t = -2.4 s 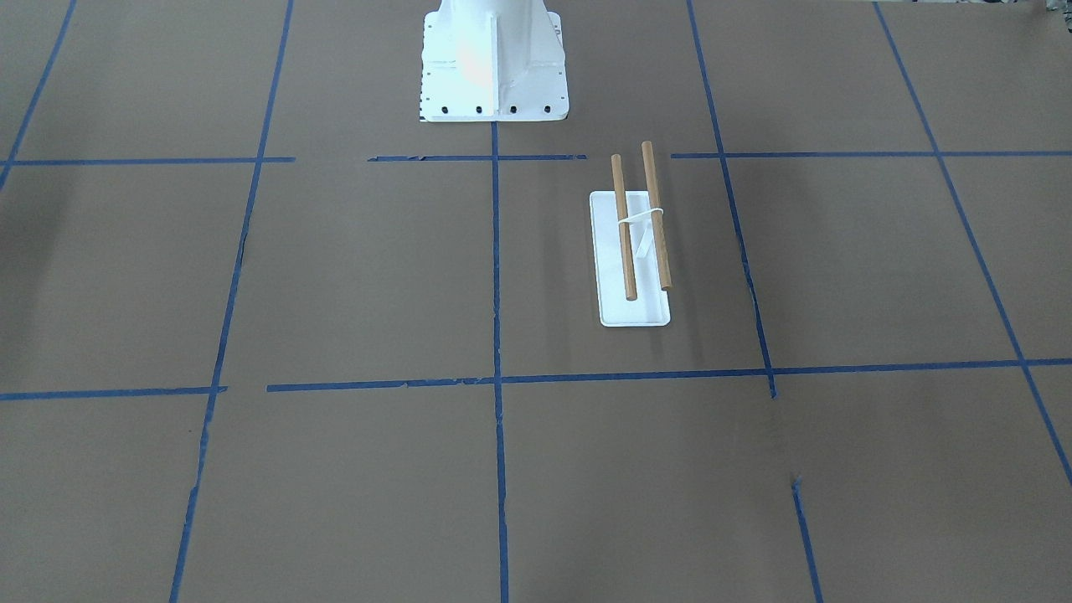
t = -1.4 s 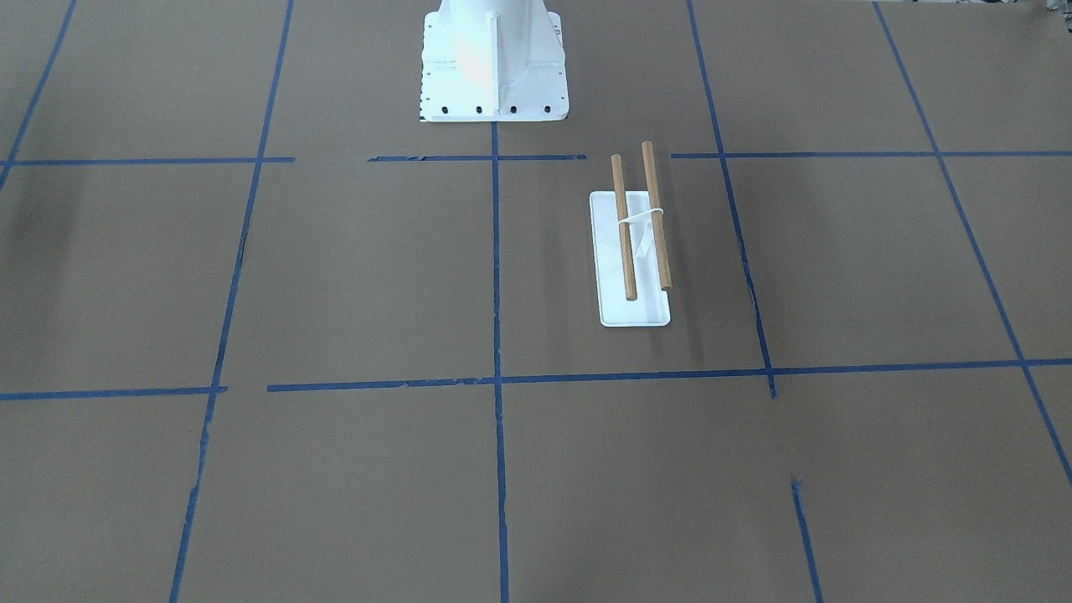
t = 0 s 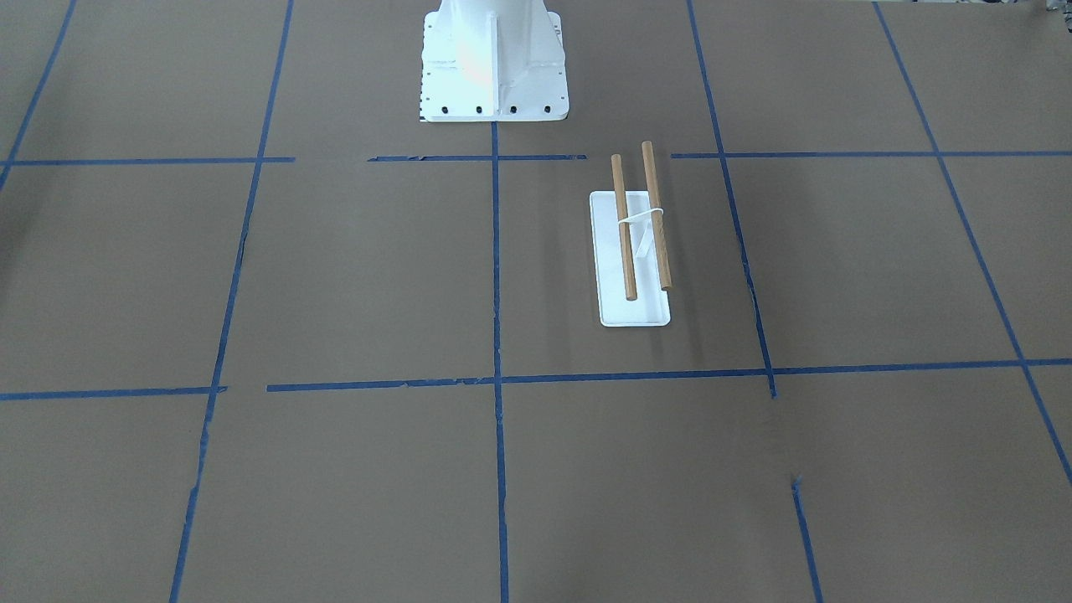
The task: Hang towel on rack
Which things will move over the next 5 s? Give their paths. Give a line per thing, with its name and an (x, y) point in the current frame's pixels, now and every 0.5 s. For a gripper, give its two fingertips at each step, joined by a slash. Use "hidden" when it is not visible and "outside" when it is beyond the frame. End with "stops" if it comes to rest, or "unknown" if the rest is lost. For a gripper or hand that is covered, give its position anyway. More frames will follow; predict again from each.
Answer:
purple towel: hidden hidden hidden hidden hidden (117, 353) (197, 323) (315, 279) (433, 234) (461, 221) (476, 232)
robot's left gripper: outside outside outside outside outside outside/(1040, 243) (985, 283)/(925, 267) (762, 261)/(716, 269) (627, 237)/(588, 262) (560, 218)/(532, 247) (537, 212)/(512, 240)
robot's right gripper: outside outside outside outside outside outside (180, 292)/(178, 293) (331, 220)/(329, 221) (427, 178)/(426, 179) (444, 170)/(443, 171) (456, 163)/(455, 164)

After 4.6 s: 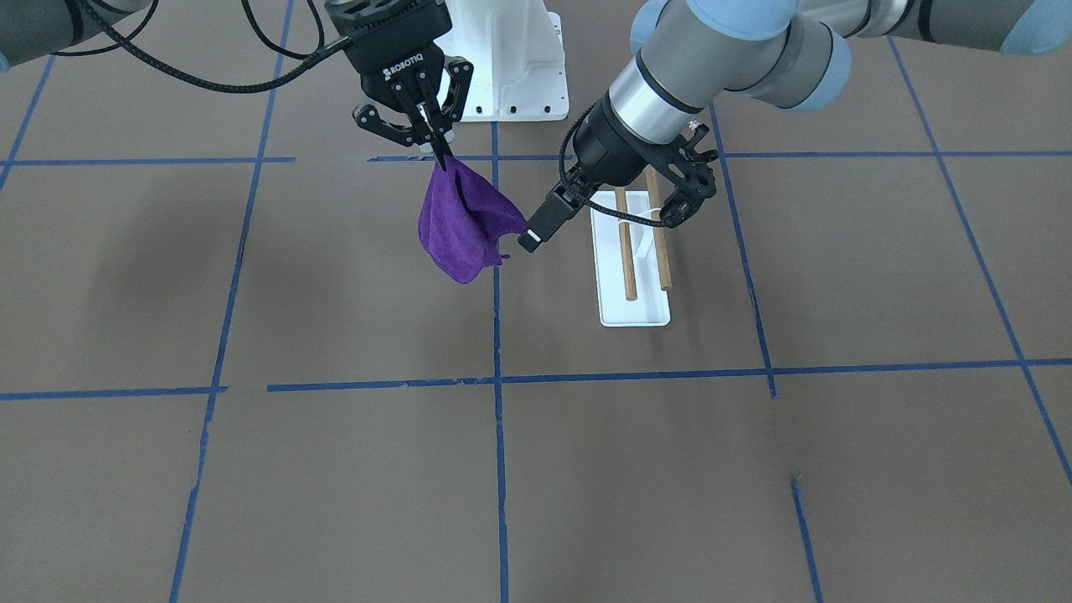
purple towel: (464, 219) (480, 237) (497, 254) (513, 272) (555, 259) (600, 243) (639, 230) (630, 232) stops
robot's left gripper: (553, 217)/(526, 247) (533, 212)/(510, 237) (522, 223)/(521, 224) (542, 226)/(541, 226) (589, 215)/(588, 215) (684, 215)/(683, 215) (759, 226)/(758, 226) (780, 232)/(762, 232) (937, 249)/(877, 237) outside/(1069, 222) outside
robot's right gripper: (448, 168)/(446, 169) (457, 162)/(455, 163) (455, 163)/(454, 164) (452, 158)/(435, 167) (391, 180)/(322, 205) (285, 233)/(206, 257) (149, 258)/(63, 293) (76, 258)/outside outside outside outside

